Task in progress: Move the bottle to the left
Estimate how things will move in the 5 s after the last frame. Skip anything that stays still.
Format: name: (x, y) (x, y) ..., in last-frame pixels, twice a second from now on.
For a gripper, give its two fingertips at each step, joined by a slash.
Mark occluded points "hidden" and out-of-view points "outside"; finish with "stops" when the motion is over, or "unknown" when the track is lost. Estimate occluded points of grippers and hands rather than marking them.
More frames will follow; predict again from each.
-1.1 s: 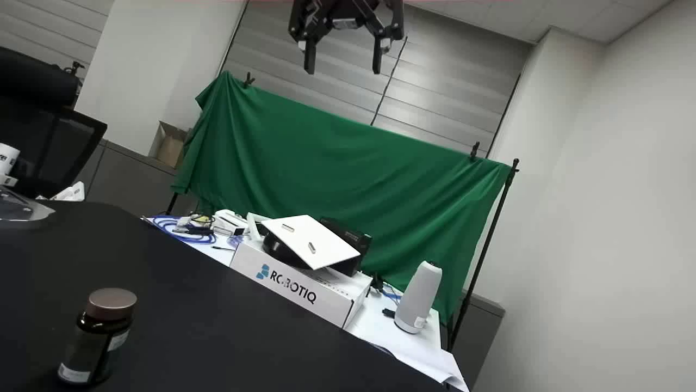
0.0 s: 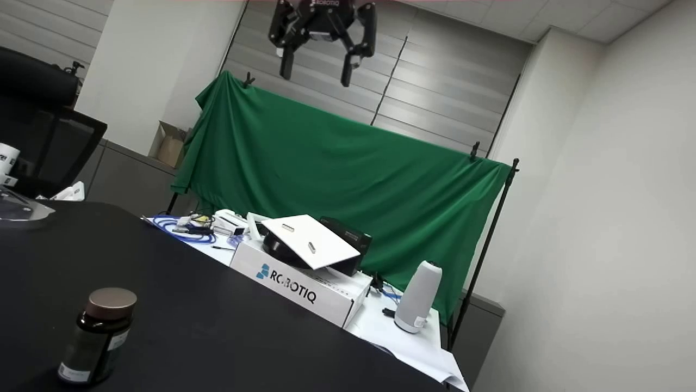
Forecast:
dark pill bottle with brown cap: (98, 338) (98, 338) (98, 338) (98, 338) (98, 338) (98, 338) (98, 338) (98, 338) (98, 338) (106, 312) (114, 287)
black two-finger gripper: (286, 78)/(345, 86) (195, 100)/(250, 118) (110, 147)/(170, 171) (110, 186)/(169, 210) (102, 212)/(161, 237) (93, 236)/(152, 262) (84, 259)/(142, 286) (82, 276)/(140, 302) (83, 282)/(140, 308) (91, 265)/(143, 286) (100, 249)/(145, 264)

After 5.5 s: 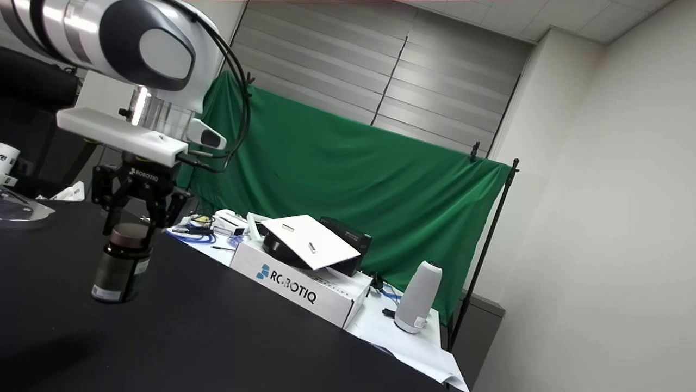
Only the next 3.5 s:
dark pill bottle with brown cap: (122, 264) (57, 224) (17, 200) hidden hidden hidden hidden hidden
black two-finger gripper: (108, 233)/(148, 244) (40, 196)/(83, 213) (0, 172)/(26, 191) (0, 177)/(0, 195) (0, 186)/(0, 204) (0, 182)/(0, 201) (0, 162)/(6, 182) (0, 128)/(17, 147)

